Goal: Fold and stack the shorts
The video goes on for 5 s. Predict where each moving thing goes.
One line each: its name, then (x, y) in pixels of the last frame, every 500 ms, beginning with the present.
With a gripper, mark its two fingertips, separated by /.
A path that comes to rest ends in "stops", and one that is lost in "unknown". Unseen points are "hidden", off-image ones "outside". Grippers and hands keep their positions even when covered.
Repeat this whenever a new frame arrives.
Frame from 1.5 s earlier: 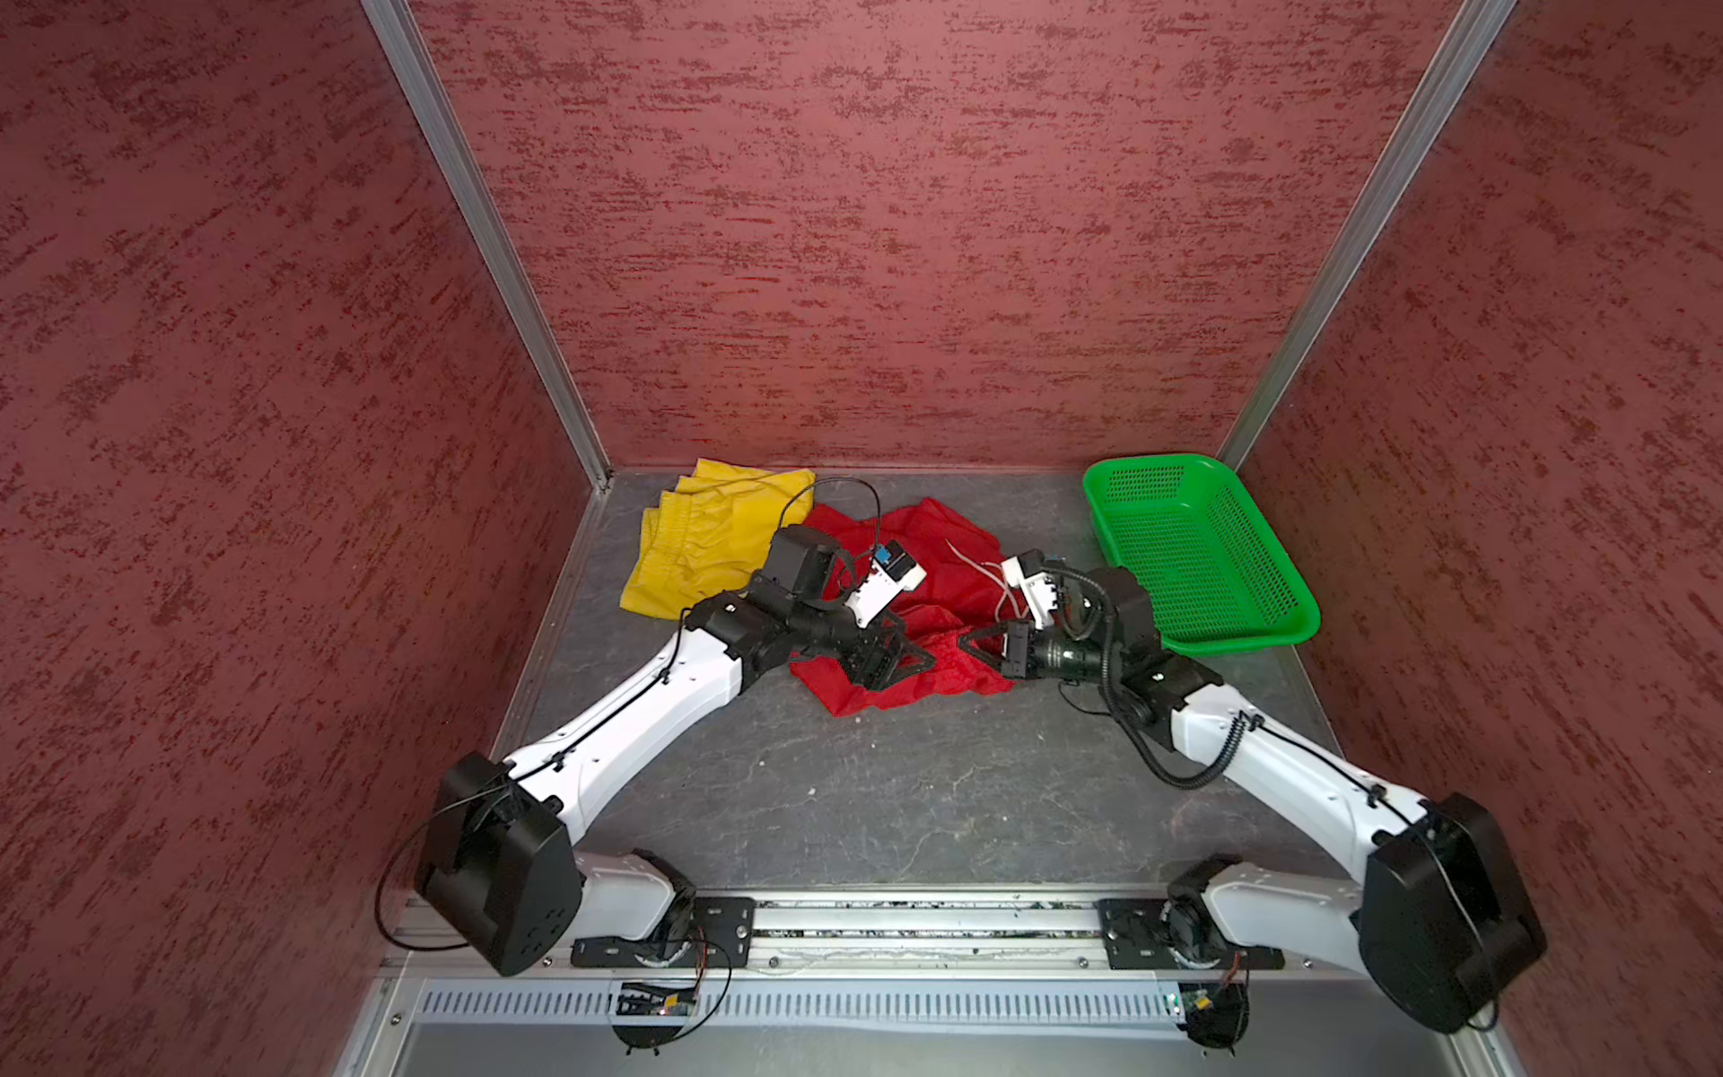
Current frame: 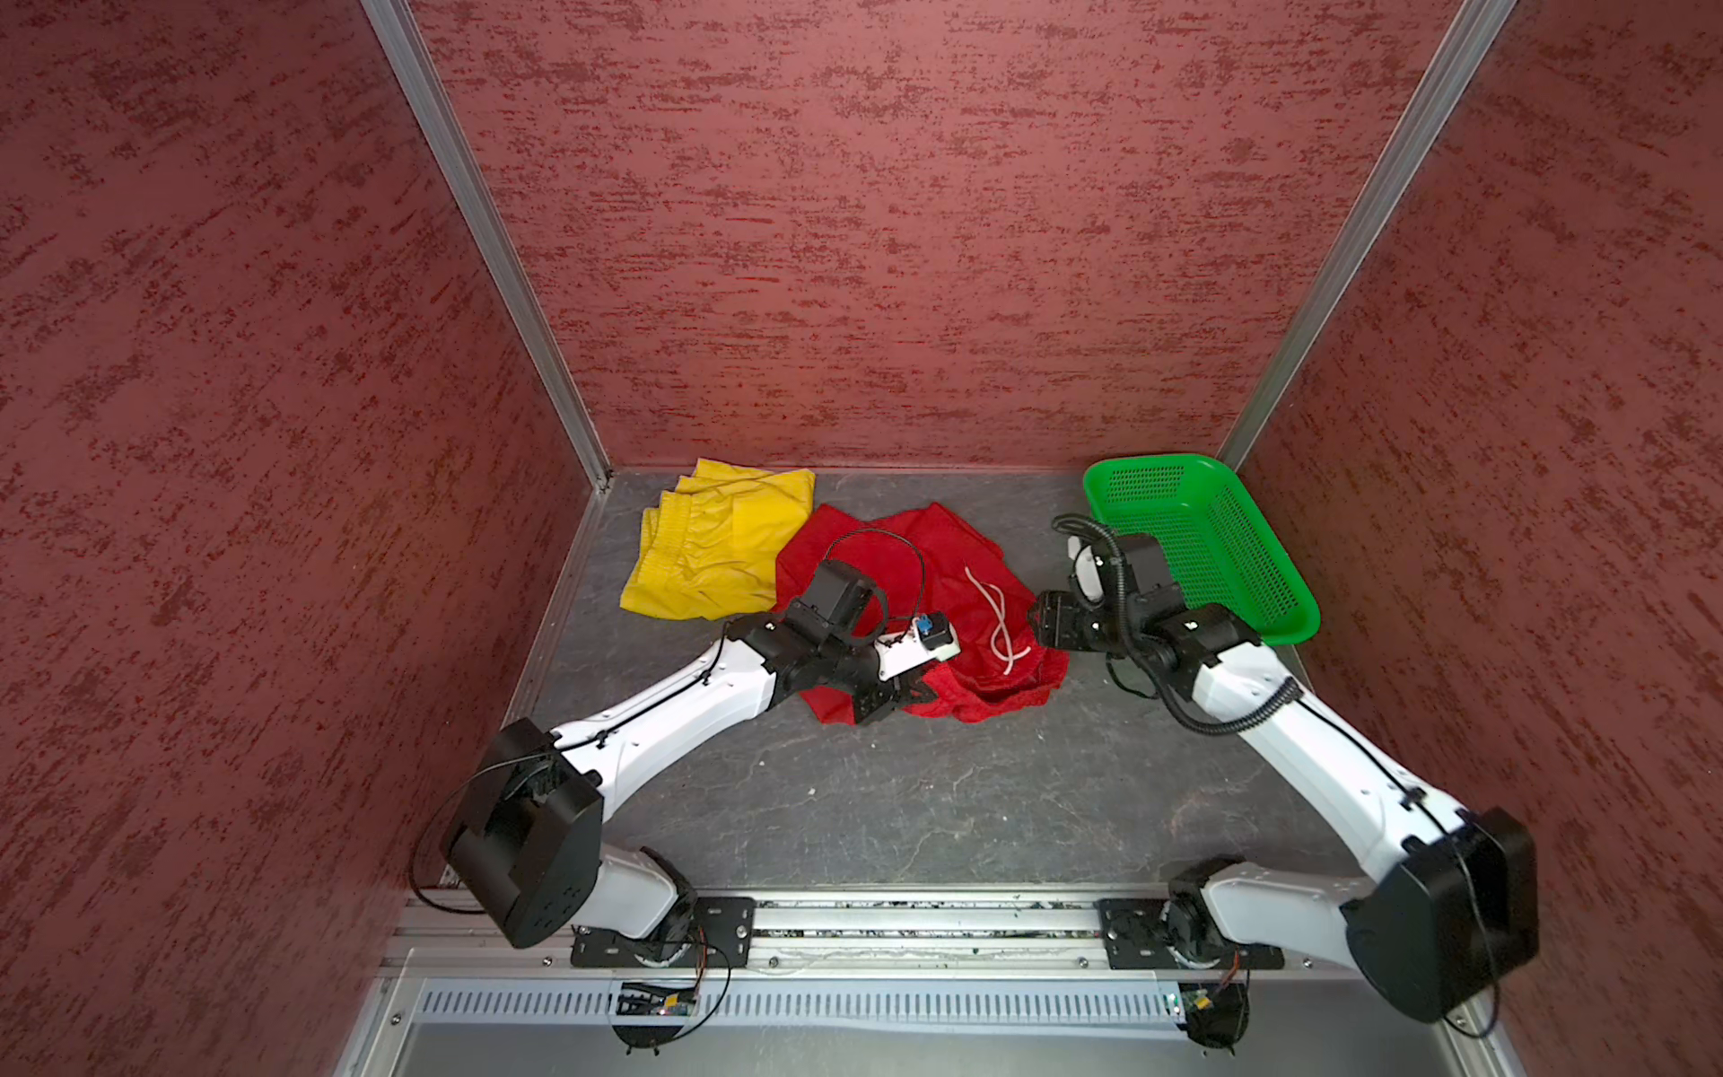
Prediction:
red shorts: (918, 611) (919, 605) (921, 599) (977, 533) (978, 545) (942, 491) (907, 455) (891, 578) (899, 629) stops
robot's left gripper: (932, 695)/(932, 698) (921, 706)/(922, 710) (913, 684)/(914, 687) (874, 453)/(877, 456) (833, 411)/(836, 415) (799, 358)/(802, 360) (821, 437)/(824, 441) (869, 708)/(870, 715) (874, 731)/(880, 788) (892, 756)/(922, 789) (871, 791)/(912, 823)
robot's right gripper: (1031, 614)/(1074, 617) (1037, 674)/(1080, 677) (1053, 649)/(1055, 650) (1159, 443)/(1162, 443) (1181, 408)/(1184, 407) (1055, 363)/(1057, 364) (1061, 384)/(1064, 384) (1047, 647)/(1049, 647) (1056, 666)/(1088, 677) (1053, 704)/(1078, 734) (1046, 702)/(1069, 735)

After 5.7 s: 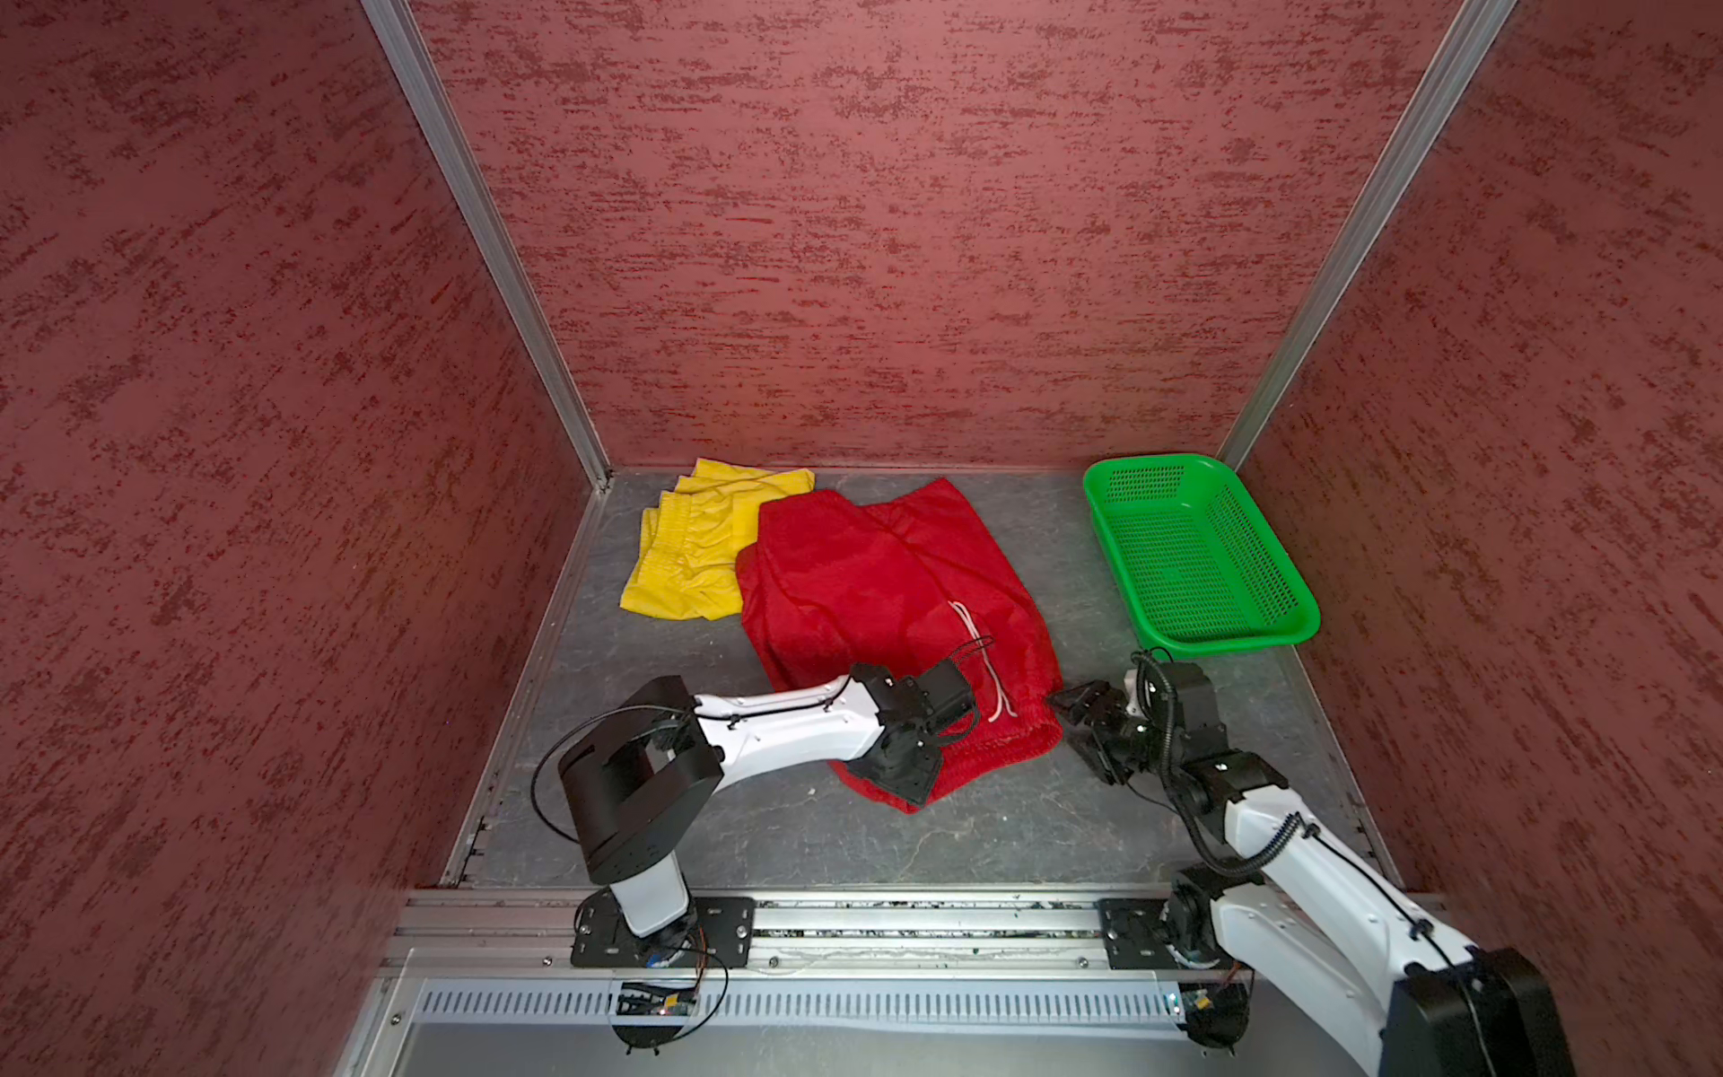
red shorts: (902, 635) (902, 635) (896, 630) (894, 630) (894, 629) (892, 614) (924, 576) (966, 531) (942, 495) (902, 444) (878, 598)
robot's left gripper: (879, 771)/(918, 790) (882, 784)/(898, 792) (887, 765)/(892, 768) (873, 762)/(878, 765) (874, 755)/(879, 757) (855, 736)/(860, 738) (825, 548)/(831, 549) (806, 432)/(813, 435) (801, 339)/(807, 340) (809, 435)/(815, 437) (870, 743)/(875, 746)
robot's right gripper: (1049, 698)/(1068, 737) (1040, 694)/(1061, 734) (1034, 671)/(1054, 714) (1033, 675)/(1058, 723) (1012, 703)/(1038, 750) (1027, 720)/(1028, 722) (1071, 501)/(1071, 503) (1128, 372)/(1128, 373) (1039, 285)/(1040, 286) (1029, 388)/(1030, 389) (1033, 623)/(1034, 624)

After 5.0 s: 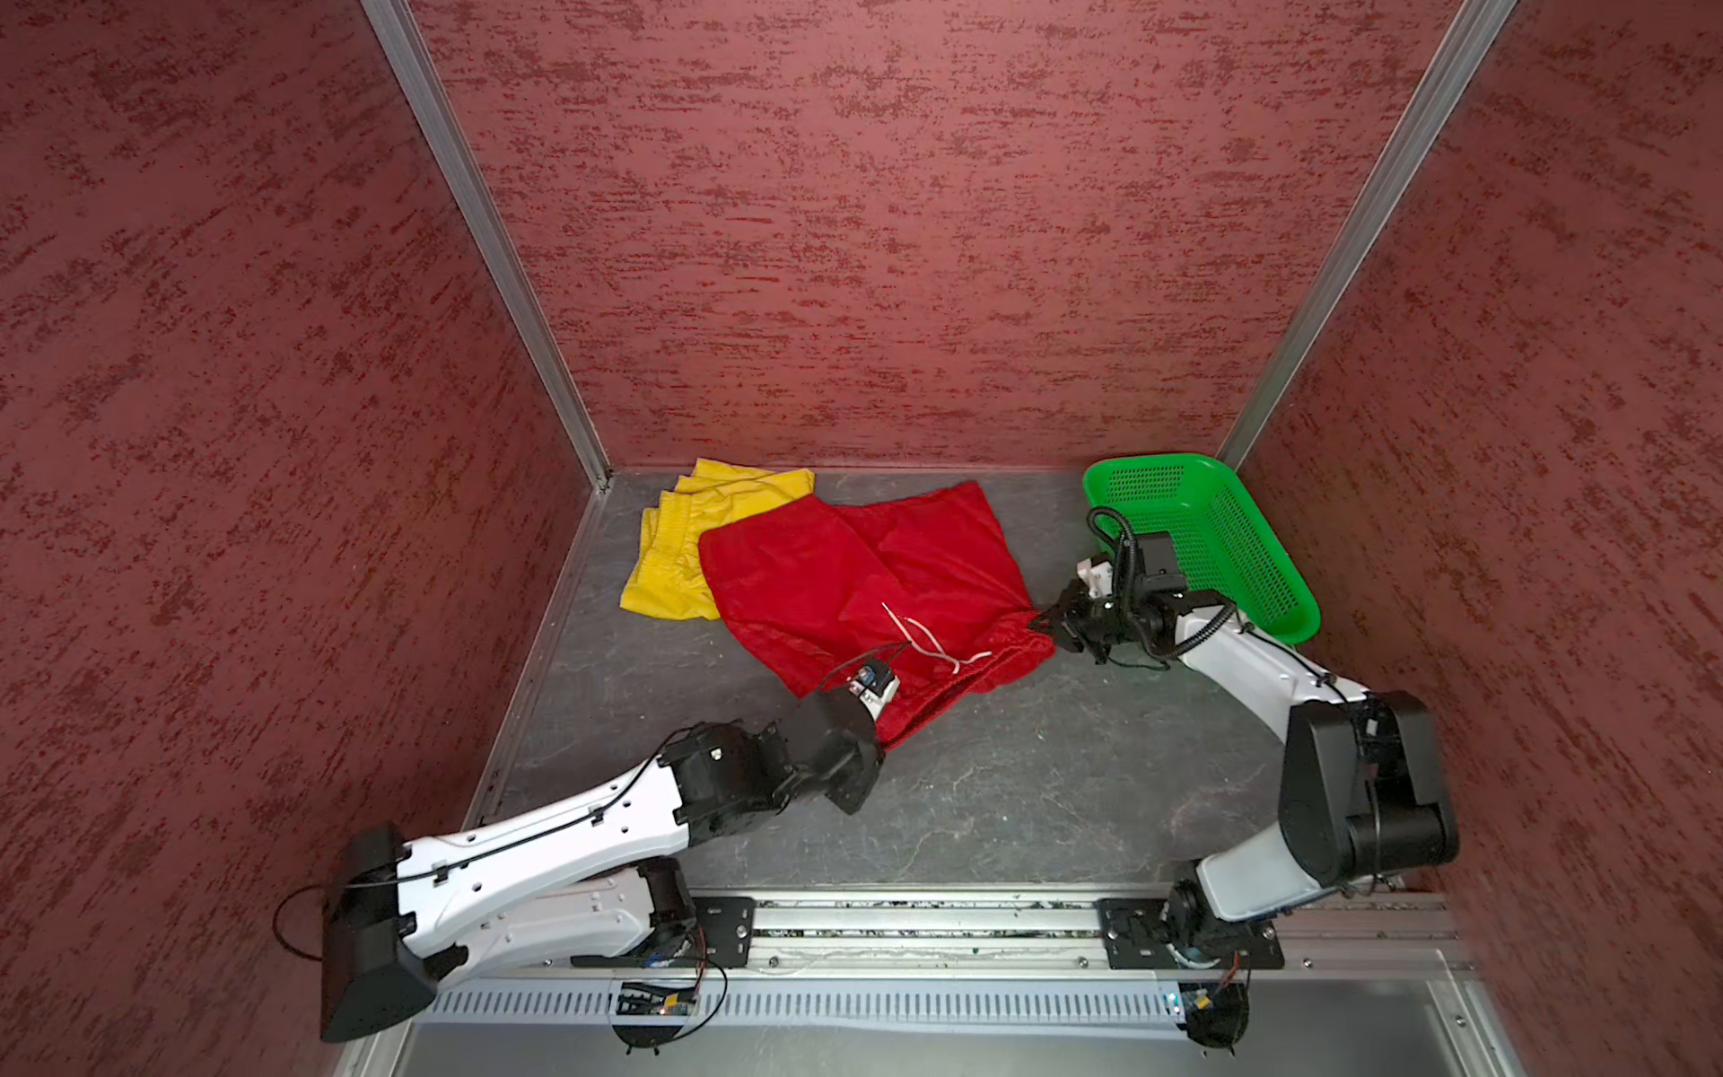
red shorts: (878, 598) (891, 624) (905, 649) (910, 660) (910, 660) (910, 660) (910, 657) (910, 654) stops
robot's left gripper: (870, 743)/(875, 746) (916, 830)/(945, 866) (894, 759)/(952, 796) (700, 693)/(763, 667) (716, 662)/(761, 624) (711, 617)/(745, 584) (709, 602)/(740, 574) (734, 586)/(748, 574) (730, 564)/(731, 562) (700, 545)/(701, 544) (727, 486)/(729, 486)
robot's right gripper: (1033, 623)/(1034, 624) (1054, 626)/(1074, 640) (1051, 632)/(1079, 647) (940, 767)/(973, 777) (938, 810)/(976, 820) (938, 822)/(972, 836) (936, 813)/(964, 827) (934, 812)/(952, 821) (960, 762)/(961, 762) (950, 772)/(951, 772) (982, 765)/(983, 765)

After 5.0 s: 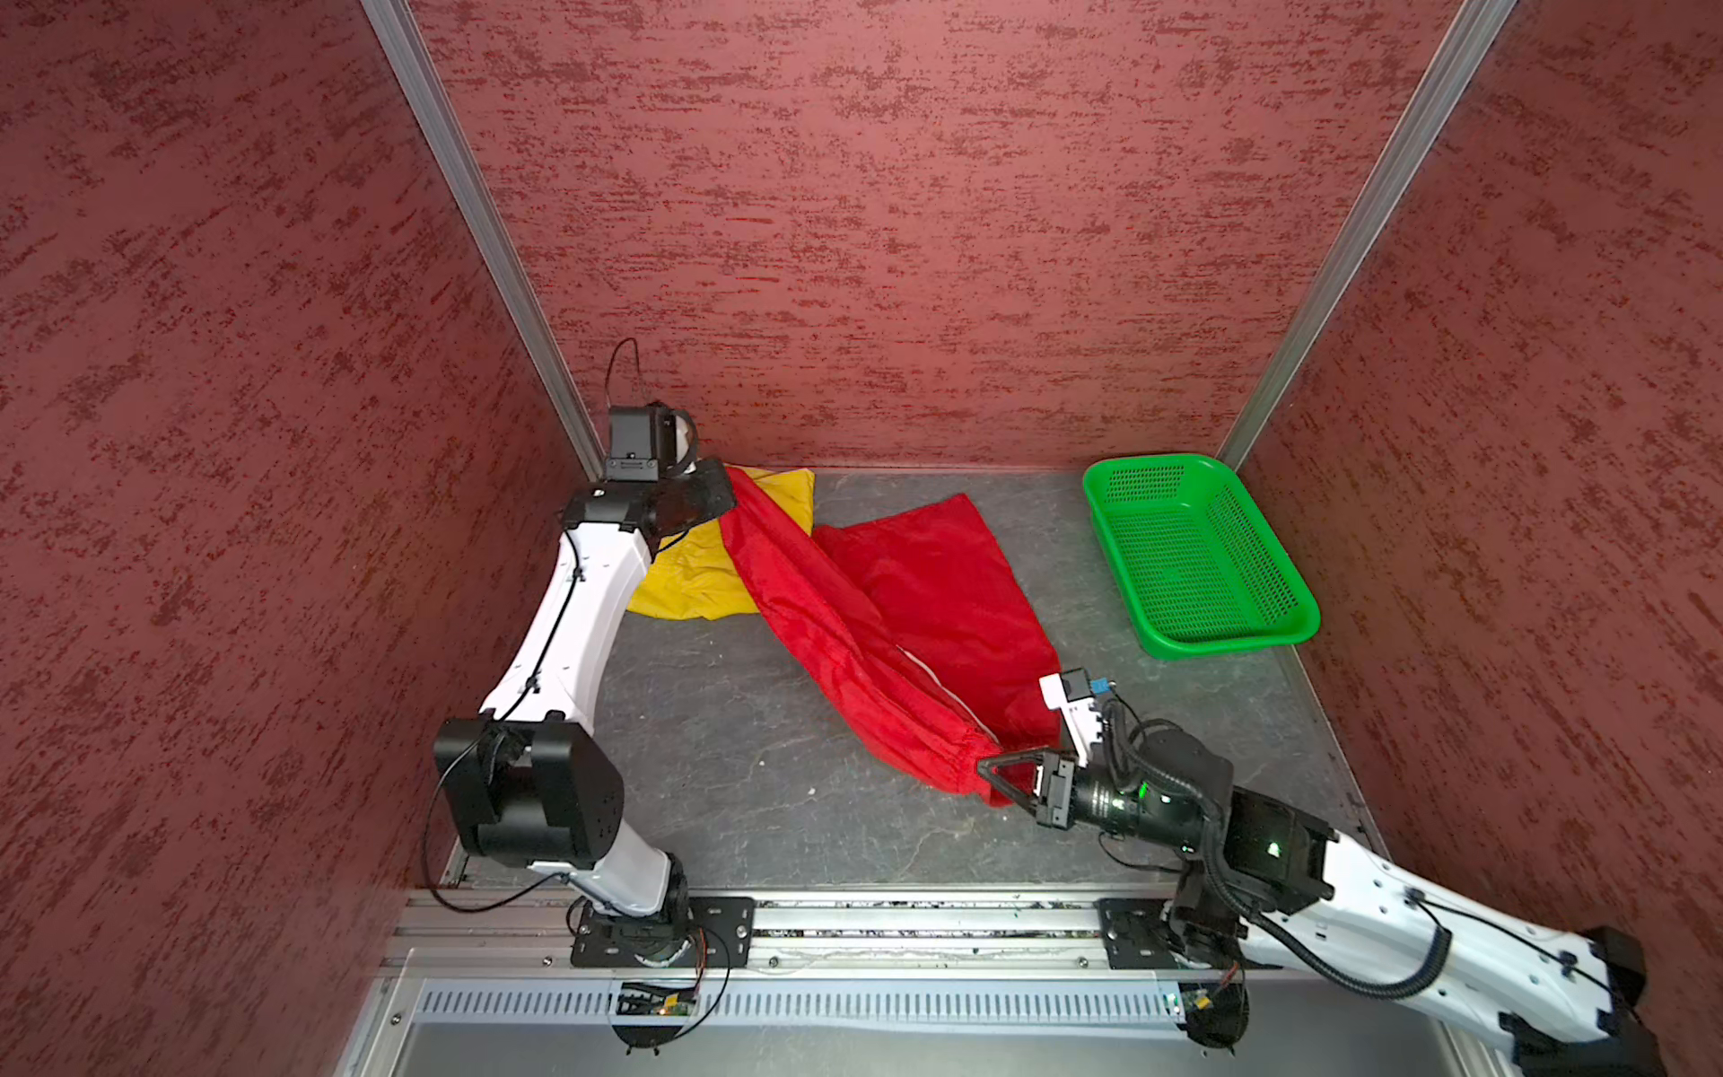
red shorts: (905, 641) (948, 641) (962, 650) (966, 657) (968, 658) (977, 666) (980, 668) (980, 668) (975, 663) (957, 637) (948, 623)
robot's left gripper: (720, 491)/(722, 490) (838, 460)/(840, 459) (897, 482)/(911, 482) (874, 527)/(917, 528) (885, 586)/(905, 585) (855, 616)/(869, 614) (925, 609)/(964, 631) (1059, 795)/(1049, 865) (1066, 788)/(1060, 828) (1062, 737)/(1065, 744) (1064, 726)/(1067, 730)
robot's right gripper: (977, 767)/(978, 767) (1054, 758)/(1055, 758) (1089, 775)/(1090, 776) (1099, 729)/(1132, 753) (996, 721)/(1023, 732) (1061, 732)/(1086, 752) (1093, 640)/(1121, 660) (1128, 660)/(1157, 689) (1123, 672)/(1156, 709) (1131, 670)/(1165, 722) (1102, 707)/(1117, 767)

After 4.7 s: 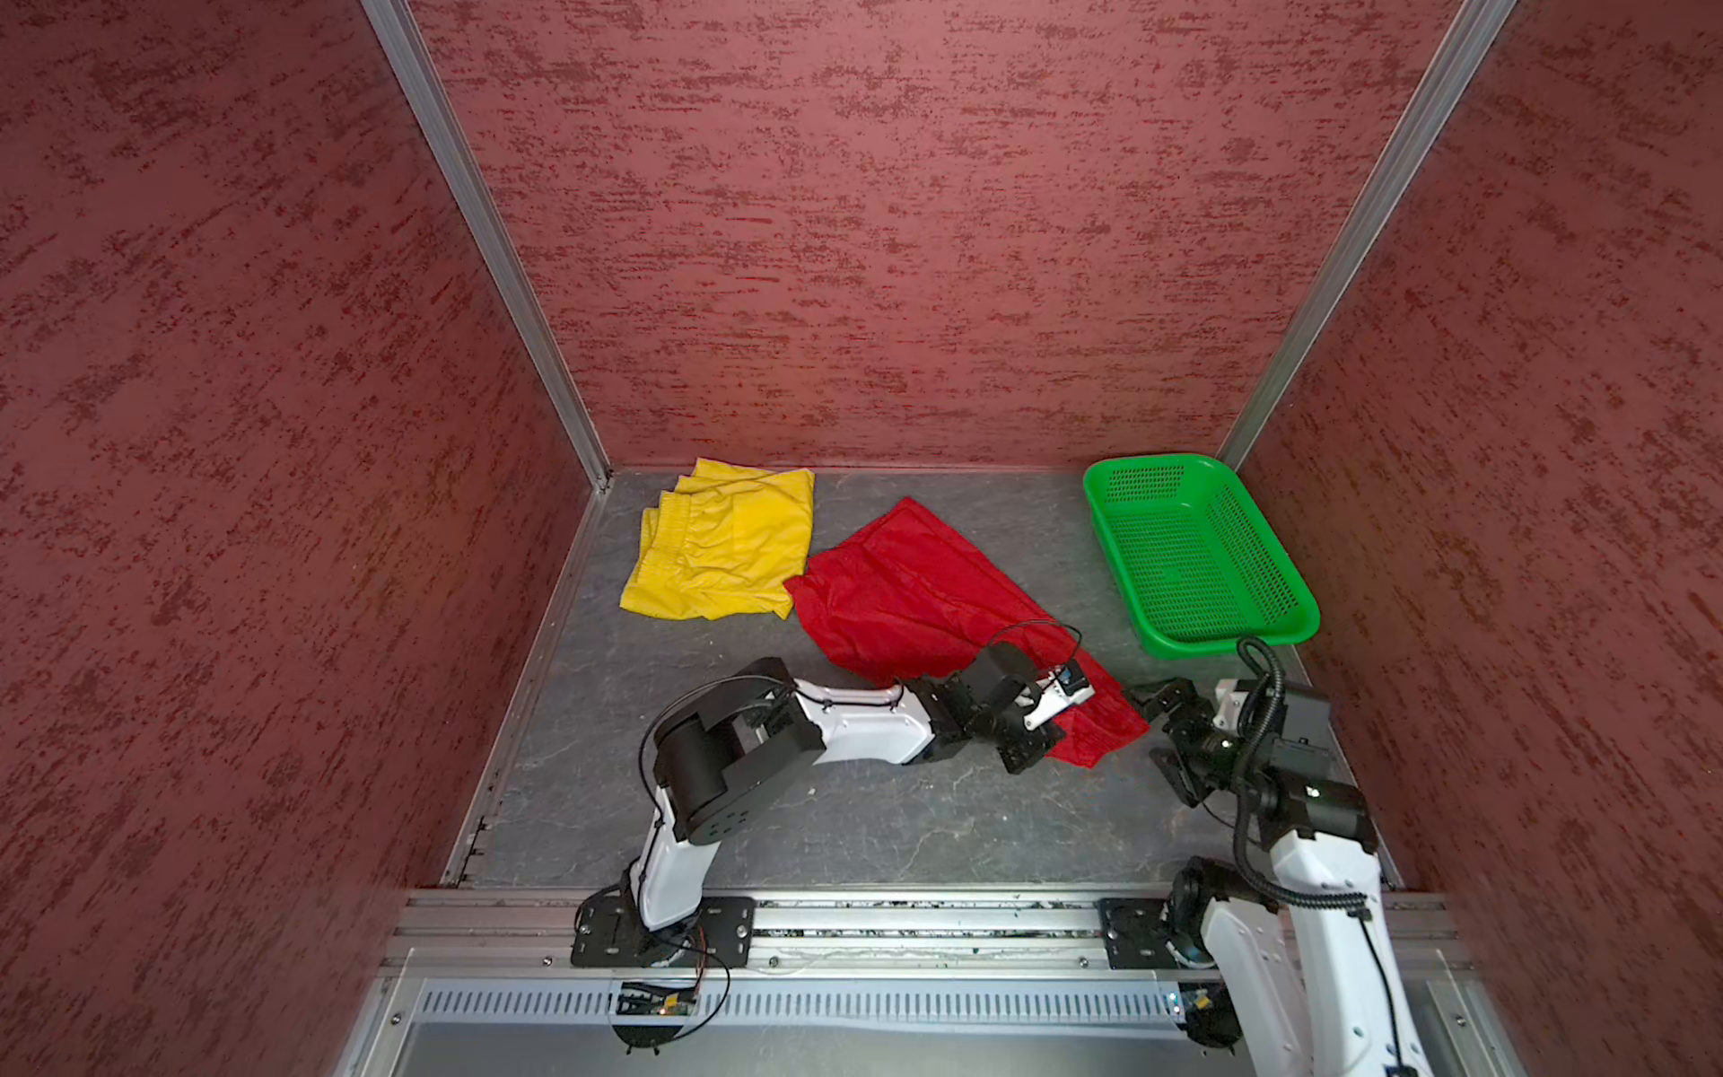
red shorts: (948, 625) (948, 622) (948, 620) (970, 624) (1006, 633) (1016, 626) (980, 609) (954, 608) stops
robot's left gripper: (1060, 731)/(1063, 737) (1065, 720)/(1067, 724) (1076, 737)/(1078, 741) (1072, 713)/(1095, 753) (987, 643)/(1022, 680) (867, 603)/(909, 613) (860, 641)/(882, 643) (838, 636)/(870, 638) (899, 600)/(936, 613) (934, 606)/(951, 612) (914, 585)/(950, 597)
robot's right gripper: (1124, 692)/(1150, 750) (1089, 699)/(1098, 758) (1082, 686)/(1084, 744) (1092, 710)/(1093, 713) (1122, 656)/(1124, 658) (1113, 579)/(1116, 581) (984, 504)/(988, 505) (867, 535)/(915, 544) (964, 528)/(1002, 542) (984, 604)/(1013, 621) (970, 623)/(995, 638)

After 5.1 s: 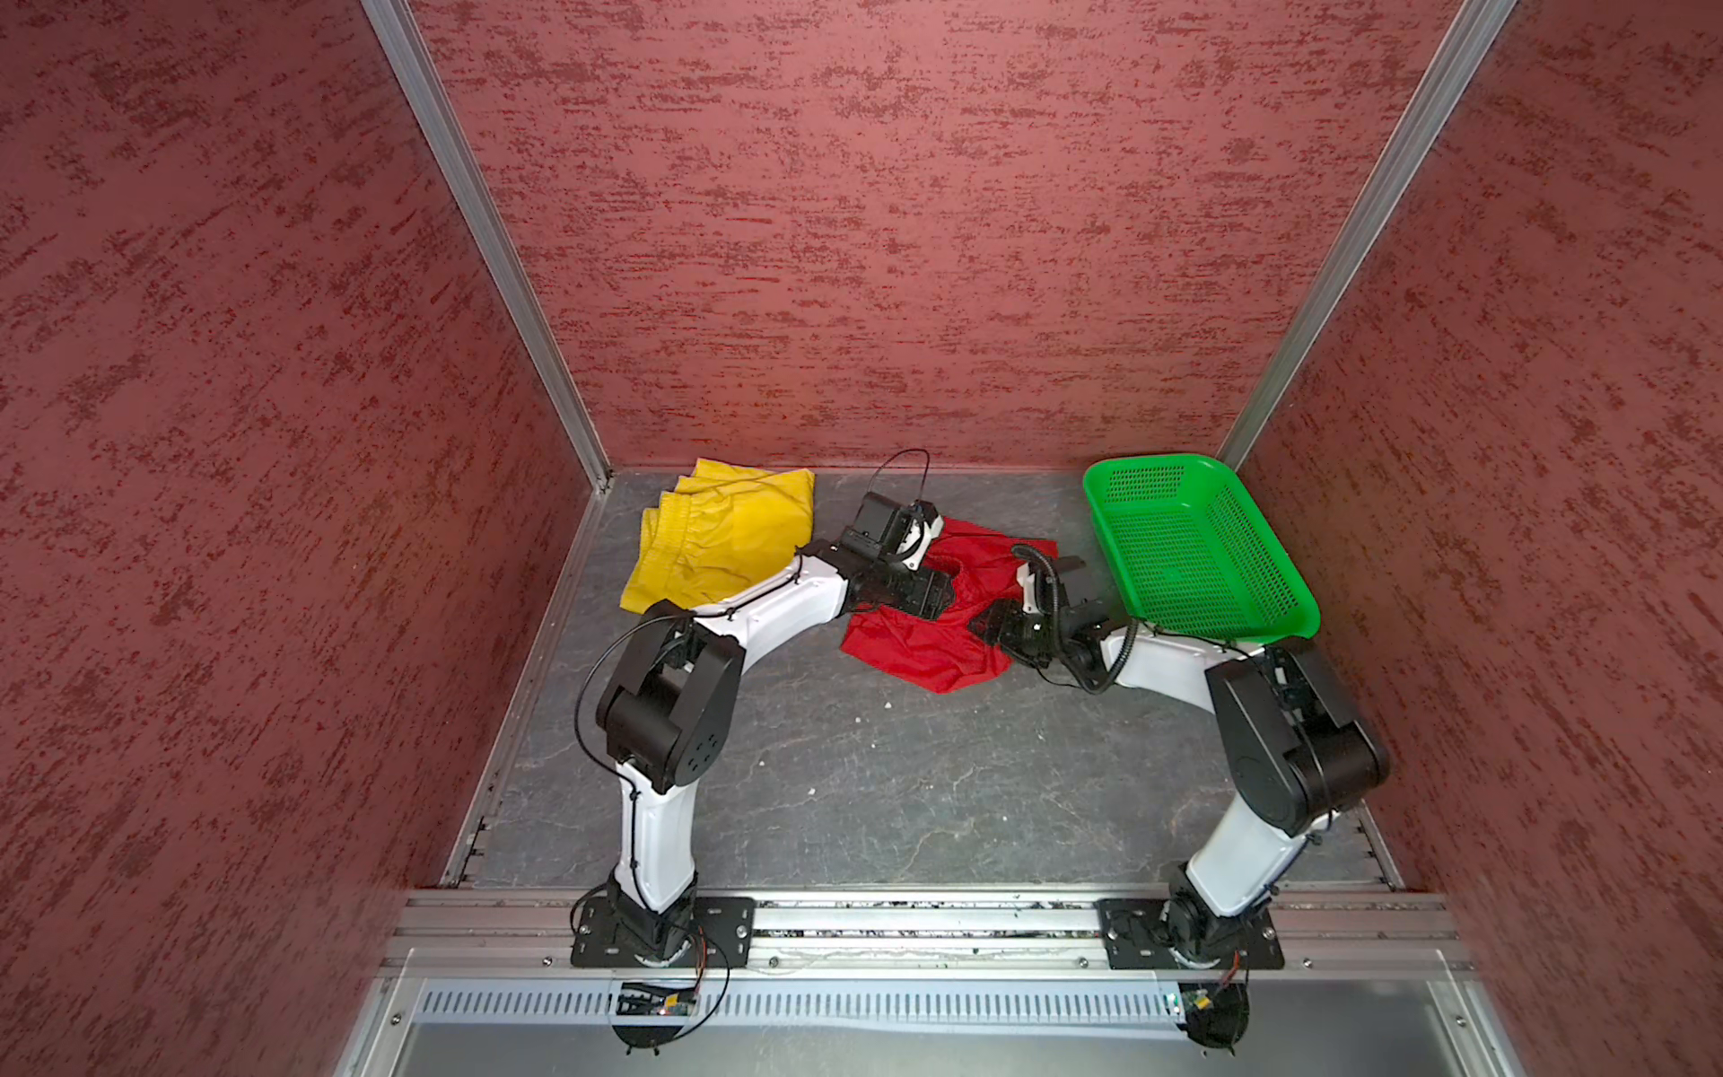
red shorts: (942, 606) (940, 608) (940, 609) (940, 609) (928, 609) (917, 612) (913, 619) stops
robot's left gripper: (912, 584)/(951, 598) (920, 587)/(956, 604) (914, 569)/(956, 591) (946, 587)/(953, 590) (886, 532)/(888, 533) (847, 552)/(883, 554) (895, 522)/(920, 525) (886, 568)/(909, 564) (858, 550)/(904, 544) (801, 635)/(849, 614) (849, 636)/(887, 618)
robot's right gripper: (970, 623)/(994, 638) (968, 637)/(991, 651) (964, 640)/(988, 653) (966, 643)/(987, 655) (963, 675)/(985, 684) (965, 666)/(999, 677) (941, 616)/(966, 622) (957, 676)/(979, 682) (946, 634)/(972, 640) (937, 637)/(962, 643) (942, 654)/(965, 660)

